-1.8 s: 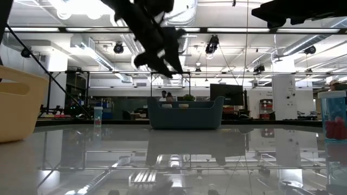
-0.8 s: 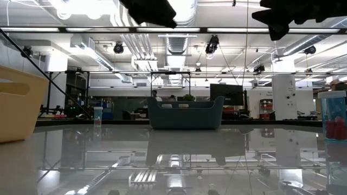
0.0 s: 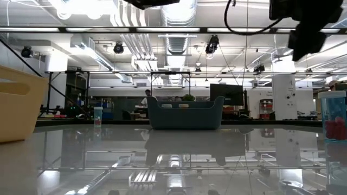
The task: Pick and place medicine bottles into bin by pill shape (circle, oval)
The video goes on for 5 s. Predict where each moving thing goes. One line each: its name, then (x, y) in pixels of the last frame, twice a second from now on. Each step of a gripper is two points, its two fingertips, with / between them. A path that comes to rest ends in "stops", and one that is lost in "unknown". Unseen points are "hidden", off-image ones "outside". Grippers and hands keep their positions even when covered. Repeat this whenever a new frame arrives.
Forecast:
clear bottle with red pills: (335, 116) (335, 116) (335, 116) (335, 116) (335, 116) (335, 116) (332, 110) (287, 84) (243, 70) (219, 72) (208, 86)
robot's left gripper: (175, 0)/outside (143, 4)/outside (136, 2)/outside stops
robot's right gripper: (298, 49)/(295, 60) (342, 37)/outside (329, 52)/(341, 59) (326, 77)/(339, 79) (329, 104)/(337, 102) (330, 104)/(335, 103) (331, 103)/(334, 103) (289, 69)/(292, 70) (228, 53)/(232, 56) (213, 62)/(216, 64) (205, 78)/(208, 79)

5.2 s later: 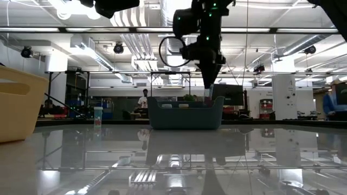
clear bottle with red pills: (208, 94) (209, 109) (208, 112) (208, 115) stops
robot's right gripper: (207, 89)/(209, 89) (208, 104)/(209, 103) (205, 106)/(206, 104) (205, 107)/(206, 105) (204, 104)/(206, 102) (200, 89)/(203, 88) (195, 49)/(198, 53) (178, 29)/(180, 37) (211, 53)/(209, 65) (308, 81)/(308, 91) outside

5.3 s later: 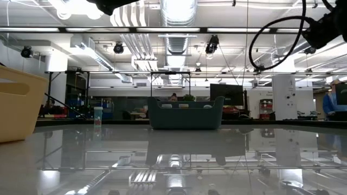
clear bottle with pale pills: hidden hidden hidden hidden hidden (273, 65) (221, 65) (209, 85) (208, 103) (206, 116) (206, 116)
robot's right gripper: outside outside outside outside outside (269, 51)/(272, 56) (217, 55)/(219, 59) (210, 80)/(211, 81) (207, 95)/(208, 95) (206, 109)/(207, 109) (205, 109)/(207, 108)

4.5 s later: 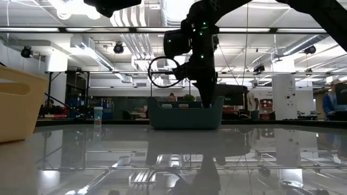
robot's left gripper: (138, 0)/outside (138, 0)/outside (138, 0)/outside outside (138, 1)/outside outside (136, 15)/(136, 4) (133, 35)/(138, 26) (115, 63)/(124, 57) (98, 73)/(108, 71) (97, 90)/(106, 91)
robot's right gripper: (206, 109)/(207, 109) (205, 109)/(207, 108) (202, 85)/(205, 86) (193, 58)/(195, 62) (198, 42)/(198, 48) (222, 27)/(218, 33) (243, 3)/(236, 11) (251, 1)/(242, 8) outside/(244, 6) outside/(244, 6) (253, 2)/(244, 8)

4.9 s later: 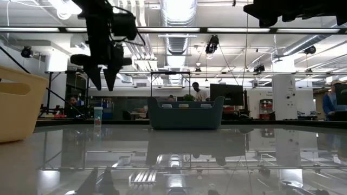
clear bottle with pink pills: (98, 116) (98, 116) (98, 116) (98, 116) (98, 116) (98, 116) (98, 116) (98, 116) (110, 94) (109, 57) (80, 7)
robot's left gripper: (98, 86)/(108, 86) (93, 96)/(102, 99) (92, 98)/(101, 99) (92, 99)/(102, 100) (92, 103)/(101, 105) (91, 106)/(101, 107) (93, 107)/(100, 109) (94, 107)/(99, 108) (106, 88)/(110, 88) (112, 56)/(115, 53) outside

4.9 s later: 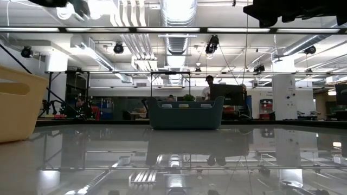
clear bottle with pink pills: (80, 7) hidden hidden (113, 33) (179, 25) (185, 23) (186, 24) (185, 25) (187, 29) (203, 47) (211, 54)
robot's left gripper: (82, 6)/outside outside outside (107, 26)/(107, 23) (170, 20)/(172, 18) (177, 16)/(178, 14) (177, 17)/(178, 16) (177, 17)/(179, 15) (175, 10)/(178, 6) (163, 3)/outside (147, 16)/(147, 14)
robot's right gripper: (252, 3)/(244, 9) (252, 2)/(243, 9) (251, 4)/(243, 12) (232, 15)/(225, 22) (219, 19)/(213, 26) (192, 18)/(189, 24) (187, 27)/(186, 30) (187, 28)/(186, 31) (188, 32)/(187, 34) (201, 52)/(200, 54) (237, 56)/(236, 58)

